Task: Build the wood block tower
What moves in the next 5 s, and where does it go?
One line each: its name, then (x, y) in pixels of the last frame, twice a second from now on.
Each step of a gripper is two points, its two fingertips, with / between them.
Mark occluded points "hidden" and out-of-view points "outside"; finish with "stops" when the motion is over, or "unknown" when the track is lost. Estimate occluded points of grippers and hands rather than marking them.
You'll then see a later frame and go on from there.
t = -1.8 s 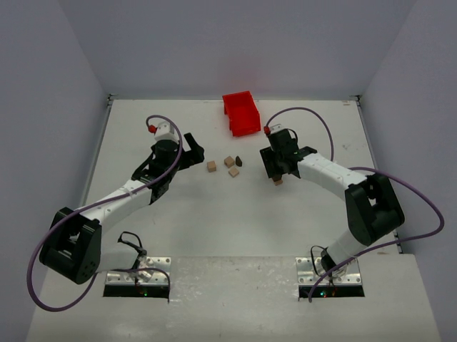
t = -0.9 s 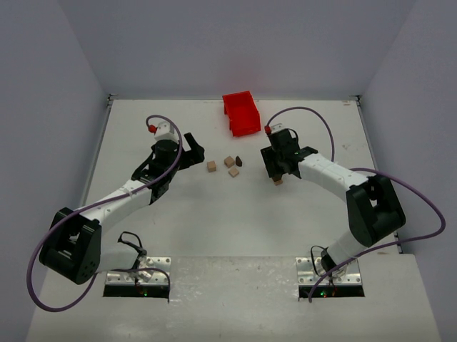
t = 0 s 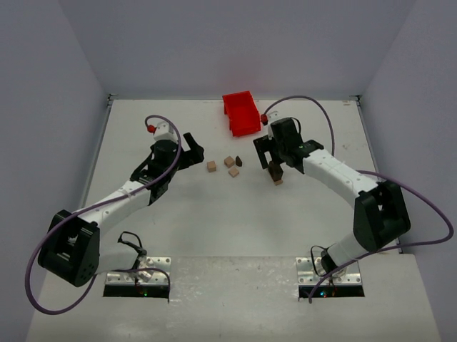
light wooden cube: (229, 162) (229, 162) (229, 162) (229, 162) (229, 162) (231, 162) (233, 162) hidden hidden (276, 164) (276, 164)
robot's left gripper: (180, 153)/(202, 148) (178, 158)/(199, 152) (172, 163)/(194, 156) (171, 163)/(193, 156) (171, 163)/(193, 156) (171, 164)/(193, 157) (175, 159)/(197, 153) (179, 162)/(200, 157) stops
robot's right gripper: (263, 158)/(286, 151) (234, 147)/(253, 134) (221, 158)/(233, 146) (221, 161)/(230, 152) (223, 164)/(230, 157) (226, 163)/(230, 160) (241, 143)/(246, 140) (273, 157)/(279, 156) stops

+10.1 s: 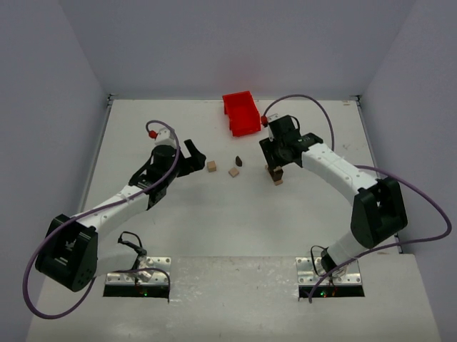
light wooden cube: (211, 166) (211, 166) hidden hidden hidden hidden (249, 184) (263, 169) (272, 156) (276, 154) (278, 162)
robot's left gripper: (183, 161)/(204, 156) (174, 163)/(195, 154) (163, 169)/(184, 157) (163, 170)/(184, 159) (163, 170)/(184, 159) (163, 170)/(184, 159) (166, 168)/(187, 159) (170, 166)/(191, 159) (172, 164)/(194, 157) stops
robot's right gripper: (271, 163)/(286, 158) (244, 150)/(266, 139) (199, 163)/(220, 153) (205, 171)/(220, 164) (208, 169)/(217, 166) (211, 168)/(216, 165) (240, 168)/(239, 161) (267, 176)/(264, 170) (279, 151)/(277, 145) (281, 155)/(278, 150) (282, 166)/(279, 161)

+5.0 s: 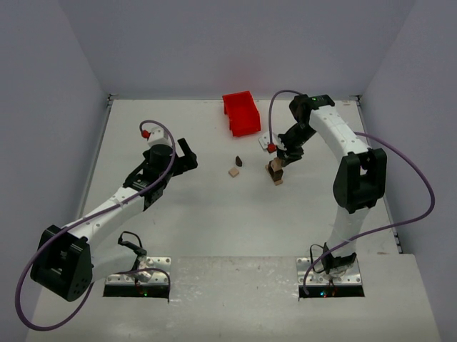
robot's right gripper: (282, 166)/(279, 161) (281, 166)/(279, 160) (281, 164)/(278, 159) (281, 165)/(278, 159) (281, 165)/(278, 159) (280, 164)/(278, 159) (281, 164)/(278, 159) (281, 166)/(278, 158) (283, 172)/(274, 152) (281, 164)/(274, 141) (243, 152)/(248, 126)

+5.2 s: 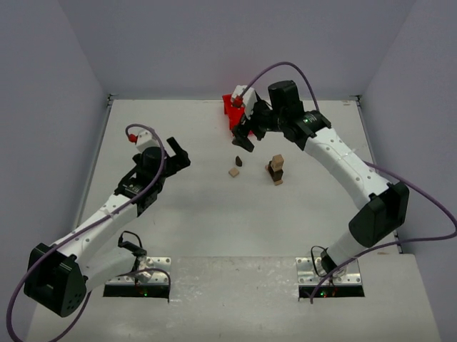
robot's right gripper: (231, 141)/(243, 119) (221, 177)/(240, 164) (221, 182)/(240, 171) (228, 176)/(238, 171) (231, 173)/(236, 170) (261, 136)/(267, 134) (275, 152)/(280, 151) (274, 156)/(280, 155) (275, 160)/(282, 158) stops

